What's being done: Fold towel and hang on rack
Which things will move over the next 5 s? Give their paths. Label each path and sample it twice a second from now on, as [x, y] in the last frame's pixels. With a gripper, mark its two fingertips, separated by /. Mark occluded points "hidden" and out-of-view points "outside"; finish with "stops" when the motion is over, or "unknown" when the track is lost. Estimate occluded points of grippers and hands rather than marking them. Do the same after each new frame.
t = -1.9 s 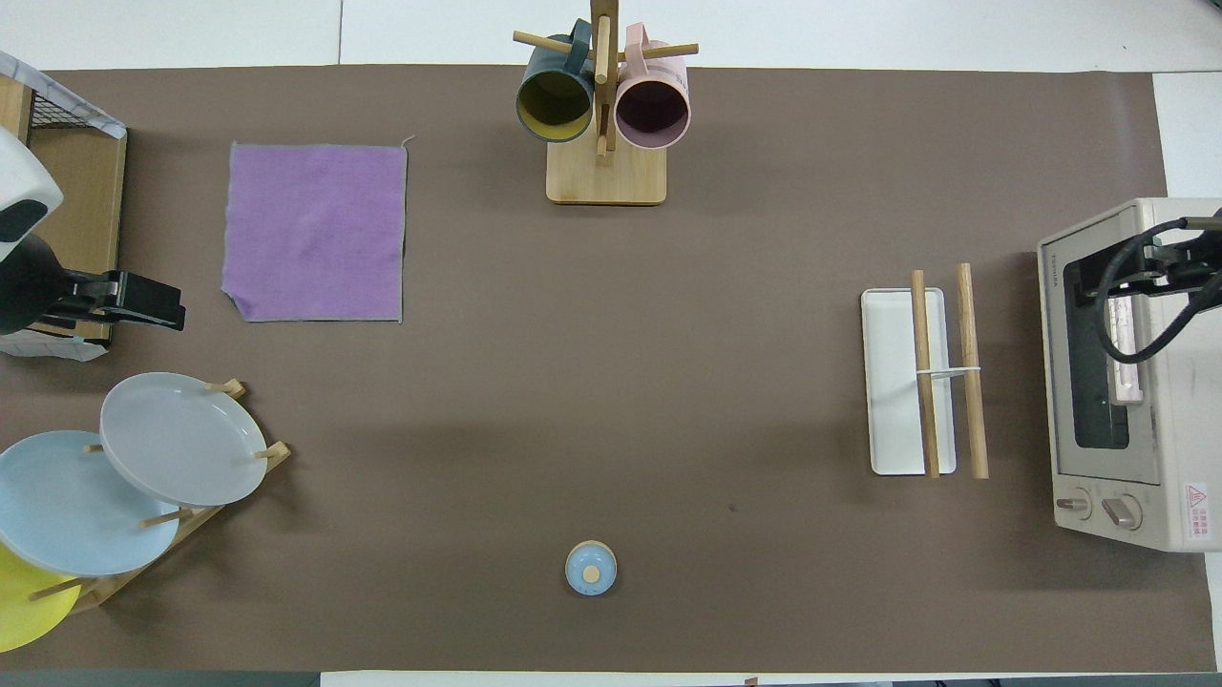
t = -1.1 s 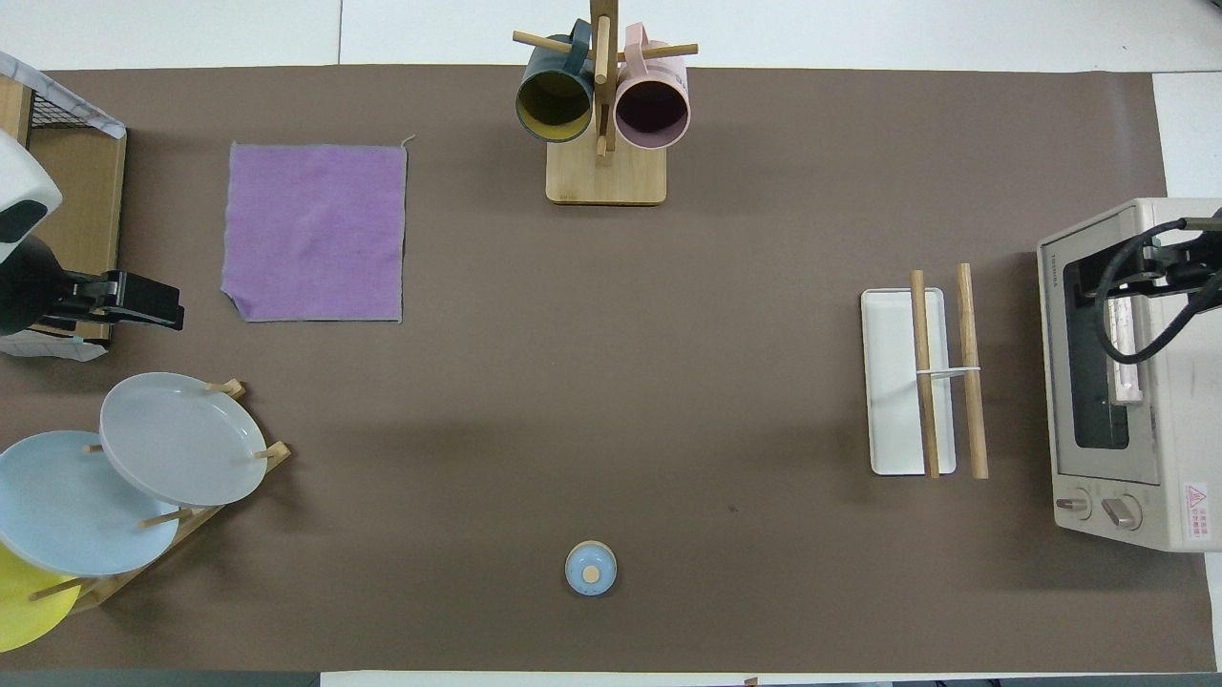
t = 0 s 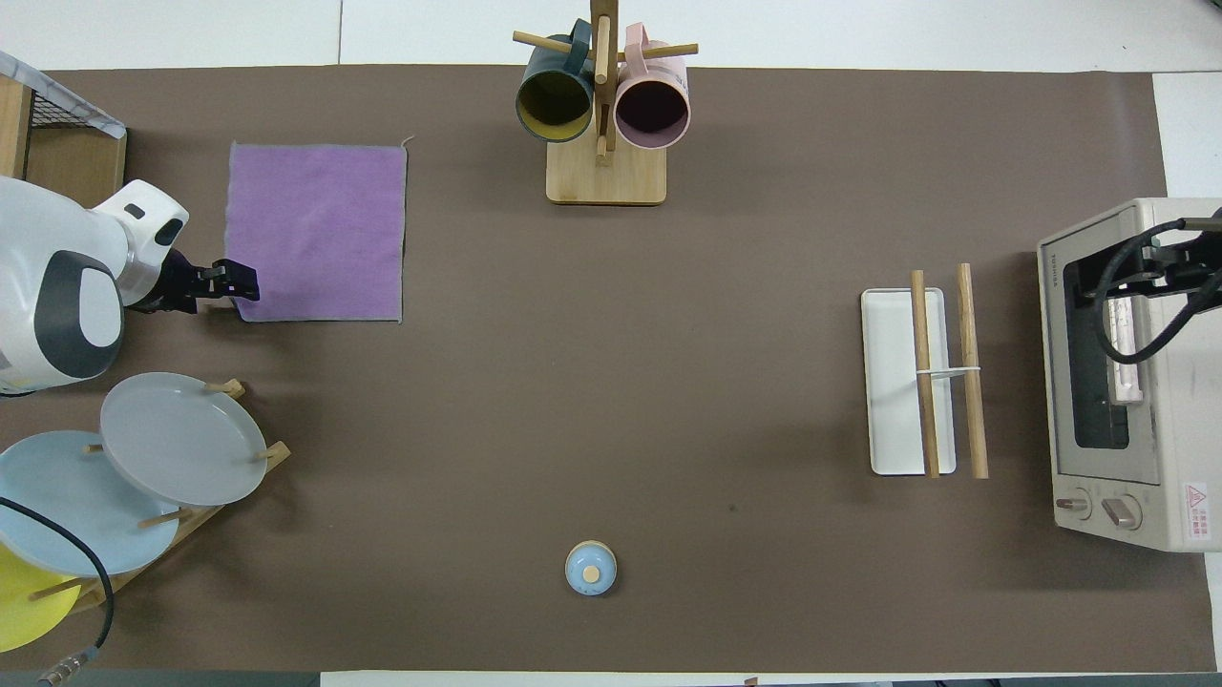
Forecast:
purple and grey towel: [315, 231] [315, 231] [315, 231] [315, 231] [315, 231] [315, 229] [356, 234] [388, 239] stops
robot's left gripper: [250, 290]/[192, 303] [242, 289]/[197, 301] [234, 292]/[206, 301] [227, 295]/[216, 299] [223, 297]/[222, 298] [214, 281]/[213, 281] [354, 265]/[353, 265] [393, 298]/[391, 298] [402, 293]/[349, 277] [337, 262]/[272, 253] [367, 271]/[315, 266]

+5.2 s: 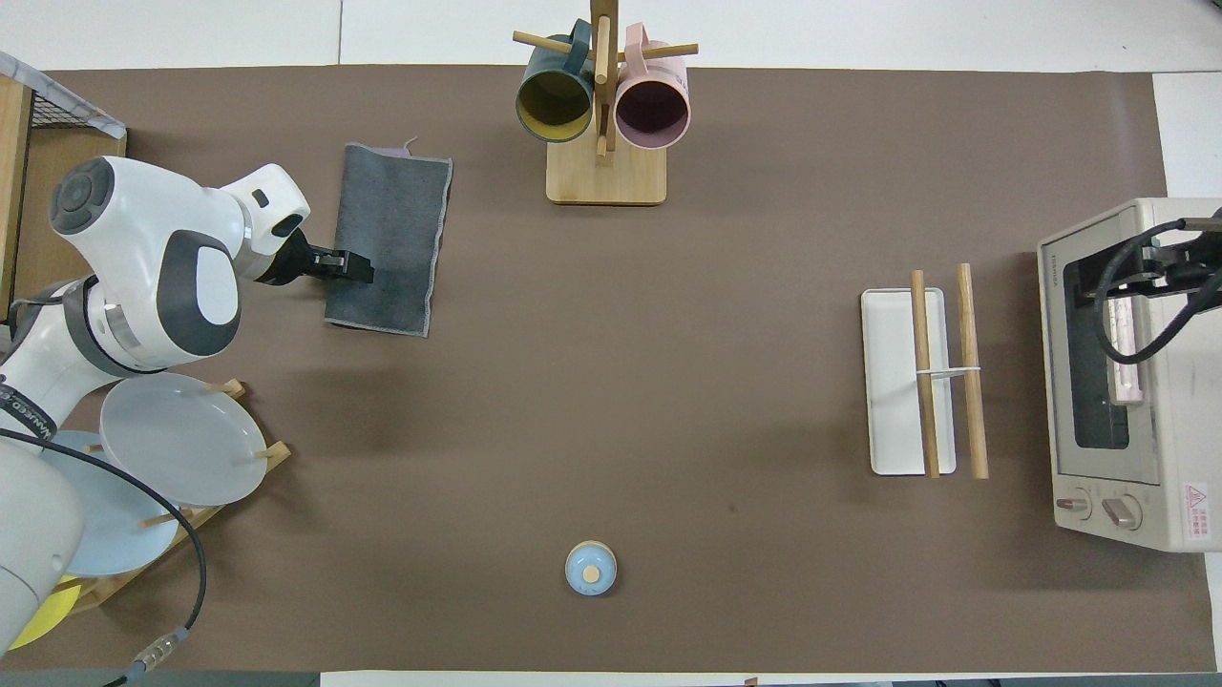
purple and grey towel: [388, 239] [388, 239] [388, 239] [378, 238] [369, 283] [431, 288] [515, 308] [586, 310] [608, 310] stops
robot's left gripper: [367, 272]/[324, 269] [359, 271]/[338, 269] [348, 270]/[347, 270] [342, 249]/[341, 249] [359, 244]/[358, 245] [417, 254]/[416, 256] [499, 269]/[499, 271] [581, 262]/[581, 264] [596, 264]/[597, 266] stops
robot's right gripper: [1190, 297]/[1082, 293] [1190, 297]/[1082, 293] [1190, 297]/[1082, 293] [1190, 298]/[1082, 294] [1117, 308]/[1026, 294] [958, 310]/[902, 246] [786, 293]/[780, 189] [682, 336]/[686, 231] [659, 339]/[661, 241] [649, 317]/[650, 223] [633, 282]/[633, 252]

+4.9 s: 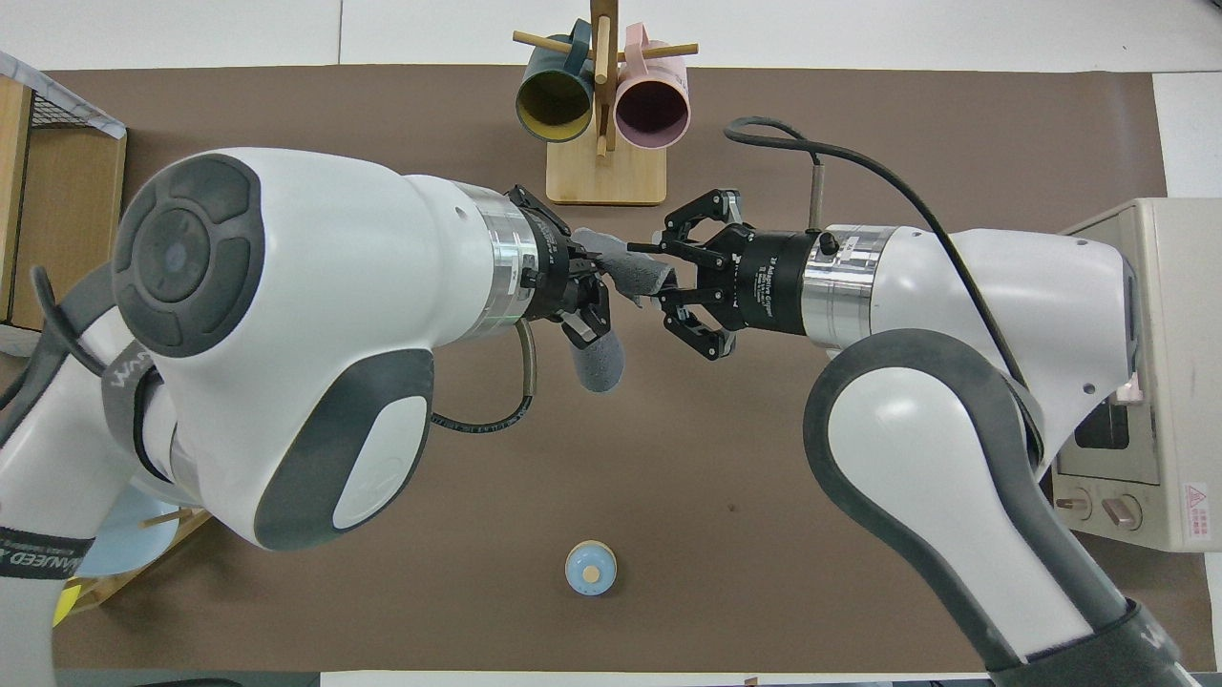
purple and grey towel: [605, 302] [603, 302] [624, 313] [697, 327] [828, 324] [902, 336] [962, 320] [966, 324] [966, 331] [961, 334] [928, 336]
robot's left gripper: [594, 262]/[595, 264] [593, 262]/[594, 263] [568, 241]/[595, 286] [514, 221]/[550, 312] [390, 178]/[392, 273] [306, 192]/[258, 265] [220, 231]/[134, 259] [177, 277]/[77, 280] [186, 311]/[86, 312] [178, 284]/[81, 288] [177, 286]/[80, 289]
robot's right gripper: [634, 288]/[634, 246] [634, 267]/[634, 265] [634, 269]/[634, 267] [718, 306]/[717, 305] [841, 297]/[840, 297] [945, 297]/[944, 297] [1034, 295]/[1033, 295] [1044, 306]/[1042, 306] [1045, 332]/[1043, 333] [1046, 336]/[1032, 337] [1102, 318]/[1020, 326]

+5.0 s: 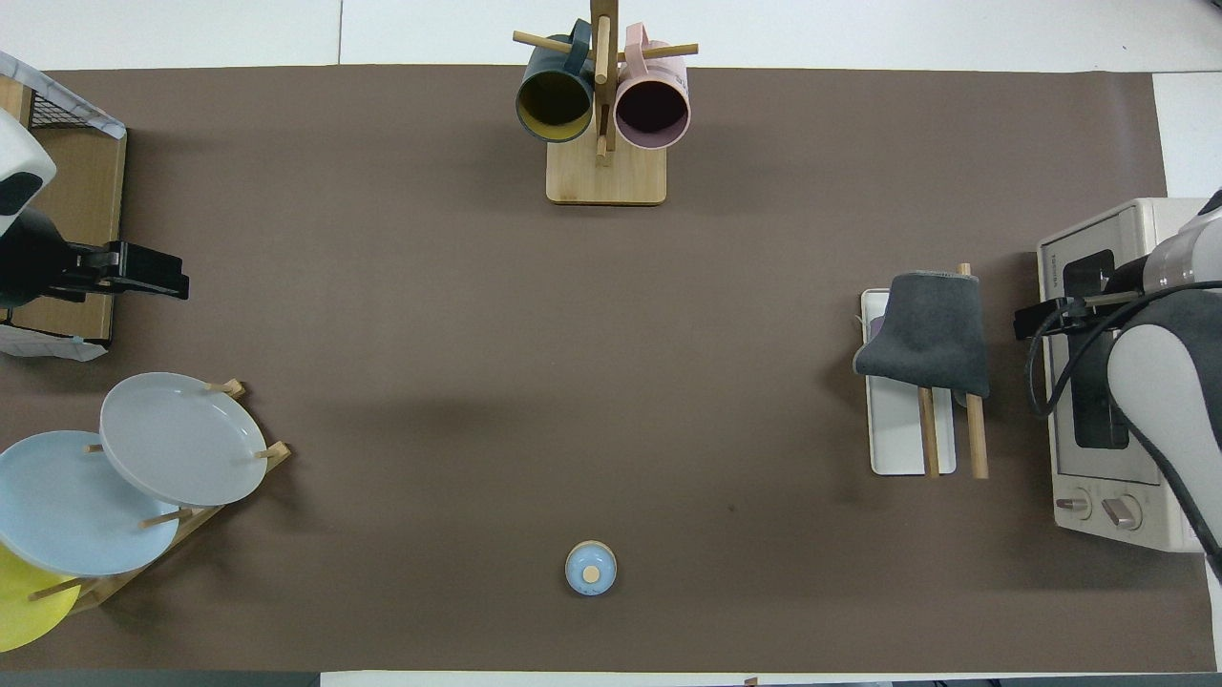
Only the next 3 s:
robot's right gripper: [1100, 319]/[1019, 327] [1118, 287]/[1021, 296] [1118, 316]/[1012, 314] [1187, 316]/[1080, 313] [1194, 317]/[1088, 313] stops

